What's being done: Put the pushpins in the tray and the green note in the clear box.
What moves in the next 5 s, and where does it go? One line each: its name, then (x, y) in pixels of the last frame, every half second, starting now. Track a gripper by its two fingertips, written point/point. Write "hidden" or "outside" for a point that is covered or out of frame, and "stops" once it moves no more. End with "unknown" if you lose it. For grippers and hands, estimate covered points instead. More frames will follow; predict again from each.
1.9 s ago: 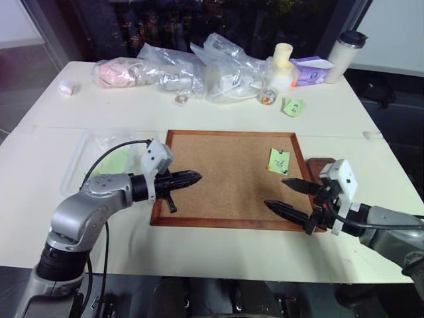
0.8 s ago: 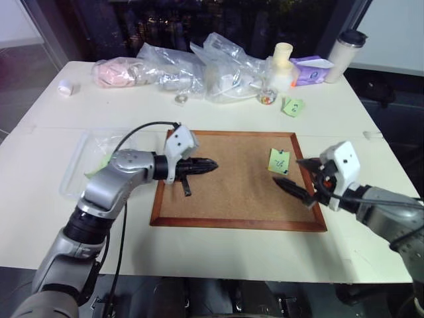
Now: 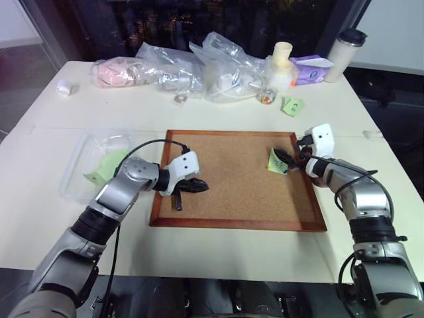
dark green pushpin: (281, 151) (280, 151) (281, 149) (283, 146) (295, 146) (309, 158) (321, 174) hidden hidden hidden hidden
right gripper: (273, 149)/(296, 142) (277, 150)/(282, 149) (279, 148)/(283, 147) (281, 146)/(284, 145) (294, 145)/(297, 144) (307, 157)/(310, 157) (313, 166)/(338, 166) (299, 169)/(316, 168) (286, 172)/(294, 171) (281, 174)/(285, 172) (279, 175)/(295, 170)

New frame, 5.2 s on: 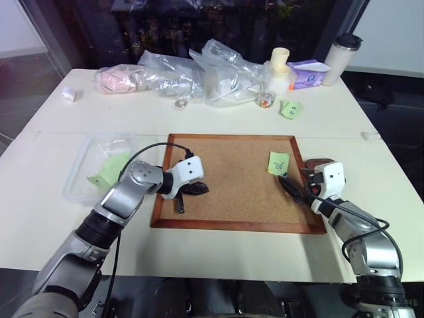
green paper note: (278, 164) (278, 164) (277, 164) (275, 163) (268, 159) (266, 159) (266, 159) (264, 159) (262, 158) stops
dark blue pushpin: (286, 174) (285, 173) (284, 173) (286, 170) (294, 160) (306, 163) (320, 169) (329, 173) hidden (328, 173) (326, 172)
yellow pushpin: (269, 170) (268, 170) (268, 170) (267, 170) (266, 170) (265, 170) (264, 170) (263, 170) (261, 170) (262, 169) (259, 166)
right gripper: (278, 176)/(301, 170) (278, 174)/(291, 169) (281, 172)/(285, 171) (284, 169)/(288, 168) (292, 160)/(295, 158) (299, 161)/(312, 159) (308, 164)/(331, 162) (306, 164)/(334, 161) (266, 171)/(290, 161) (246, 173)/(264, 163) (257, 166)/(261, 164)

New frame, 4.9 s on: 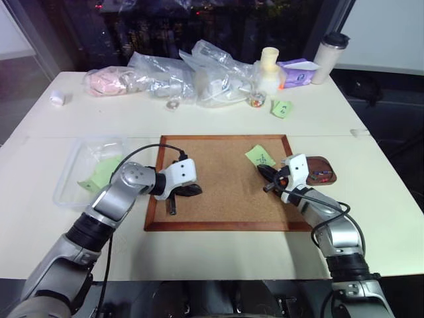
green paper note: (260, 157) (260, 155) (266, 143) (268, 137) (270, 131) (271, 126) (269, 125) (266, 123) (263, 133) (266, 147) (270, 144)
dark green pushpin: (313, 177) (313, 176) hidden hidden hidden hidden hidden hidden hidden (322, 176) (322, 176)
dark blue pushpin: (326, 172) (327, 171) (339, 176) hidden hidden hidden hidden hidden hidden hidden hidden
yellow pushpin: (259, 167) (260, 164) (266, 151) (268, 145) (269, 140) (268, 135) (266, 134) (266, 133) (300, 120) (317, 176) (319, 168)
left gripper: (202, 191)/(201, 189) (198, 188)/(197, 186) (188, 151)/(187, 149) (218, 127)/(213, 130) (247, 126)/(237, 134) (275, 118)/(260, 133) (274, 122)/(266, 129) (272, 123)/(270, 125) (268, 133)/(266, 134) (271, 150)/(262, 140) (274, 146)/(272, 144)
right gripper: (257, 166)/(260, 165) (258, 163)/(261, 162) (264, 150)/(268, 149) (266, 144)/(269, 143) (267, 139)/(270, 138) (266, 134)/(270, 133) (264, 133)/(268, 132) (264, 132)/(268, 131) (299, 119)/(302, 118) (315, 176)/(319, 174) (317, 166)/(321, 166)

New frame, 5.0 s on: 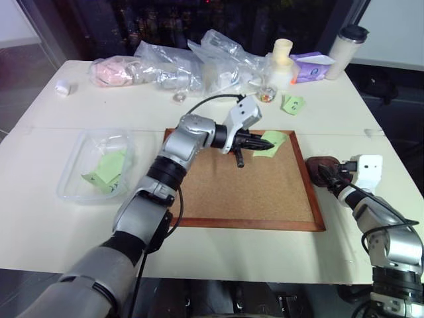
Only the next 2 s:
green paper note: (270, 144) (267, 144) (238, 119) (99, 119) (91, 150)
yellow pushpin: (319, 168) (316, 170) (310, 167) hidden hidden
left gripper: (274, 146)/(272, 144) (271, 146)/(268, 144) (240, 120)/(238, 118) (97, 115)/(99, 115) (81, 152)/(94, 150)
right gripper: (317, 166)/(321, 166) (319, 156)/(347, 162) (310, 148)/(339, 148) (230, 174)/(243, 146) (219, 187)/(227, 158)

